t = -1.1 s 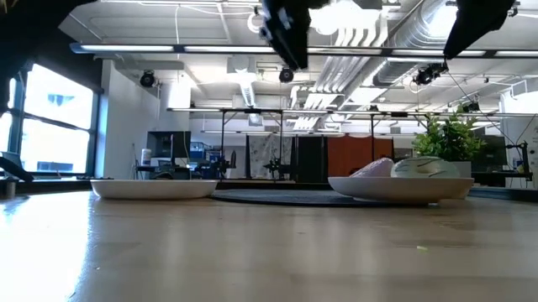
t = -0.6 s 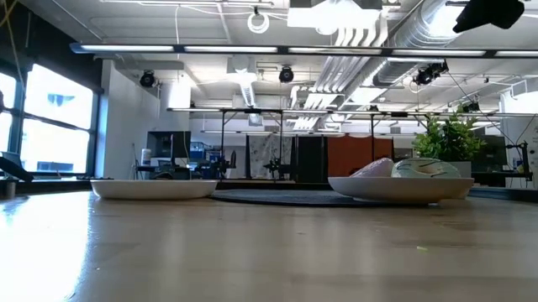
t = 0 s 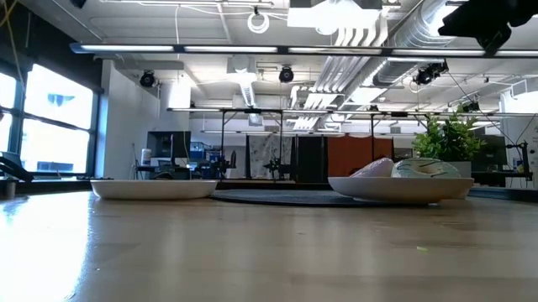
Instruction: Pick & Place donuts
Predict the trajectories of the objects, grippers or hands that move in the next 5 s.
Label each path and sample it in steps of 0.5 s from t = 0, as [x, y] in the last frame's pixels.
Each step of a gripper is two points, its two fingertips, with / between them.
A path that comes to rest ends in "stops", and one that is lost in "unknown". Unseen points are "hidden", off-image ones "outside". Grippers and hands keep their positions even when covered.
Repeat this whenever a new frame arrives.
robot's left gripper: outside [129, 45]/[123, 31] [146, 77]/[141, 66] [148, 92]/[142, 83] [148, 96]/[142, 88] [148, 96]/[142, 88] [148, 96]/[142, 88] [148, 96]/[142, 88] [148, 96]/[142, 88] [148, 96]/[142, 88] [139, 88]/[126, 77]
robot's right gripper: [445, 21]/[440, 31] [426, 65]/[426, 68] [417, 89]/[419, 90] [409, 102]/[409, 102] [401, 108]/[400, 108] [408, 91]/[405, 92] [418, 77]/[413, 80] stops

